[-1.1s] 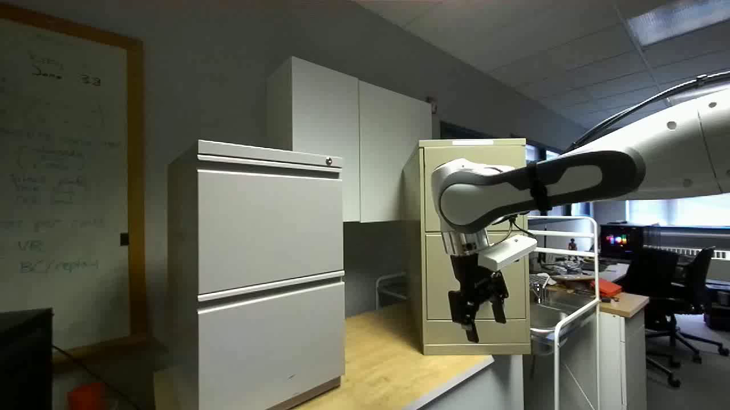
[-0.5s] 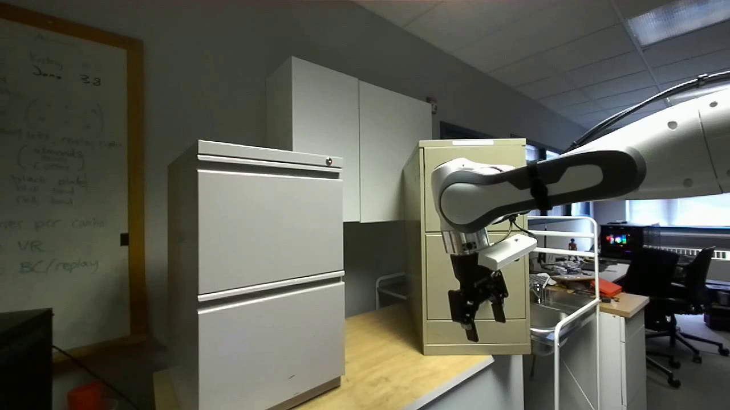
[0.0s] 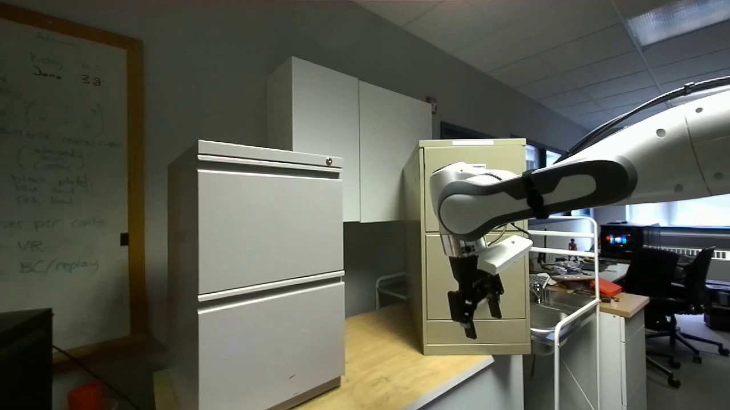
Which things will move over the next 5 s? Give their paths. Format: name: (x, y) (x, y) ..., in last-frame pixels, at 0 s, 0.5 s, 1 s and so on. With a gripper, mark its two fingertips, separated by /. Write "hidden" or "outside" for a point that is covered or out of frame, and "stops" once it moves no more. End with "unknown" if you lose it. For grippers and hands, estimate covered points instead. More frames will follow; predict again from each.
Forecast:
gripper: (497, 317)/(474, 336) (472, 298)/(456, 321) (468, 274)/(454, 295) (477, 269)/(463, 287) (478, 285)/(463, 301) (475, 290)/(460, 305) (473, 293)/(458, 308) (474, 297)/(460, 310) (474, 297)/(468, 302) stops

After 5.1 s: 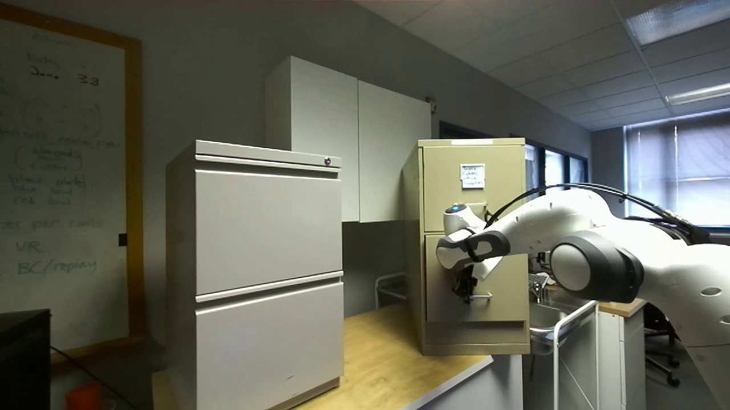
beige filing cabinet drawer: (477, 278) (480, 281) (483, 284) (488, 288) (495, 295) (505, 304) (515, 313) (523, 319) stops
gripper: (471, 300)/(469, 303) (474, 303)/(472, 306) (479, 307)/(476, 310) (485, 313)/(482, 317) (493, 322)/(491, 326) (505, 334)/(502, 339) (519, 350)/(511, 368) (530, 361)/(517, 397) (531, 362)/(519, 398) (529, 361)/(516, 398) (525, 360)/(511, 397)

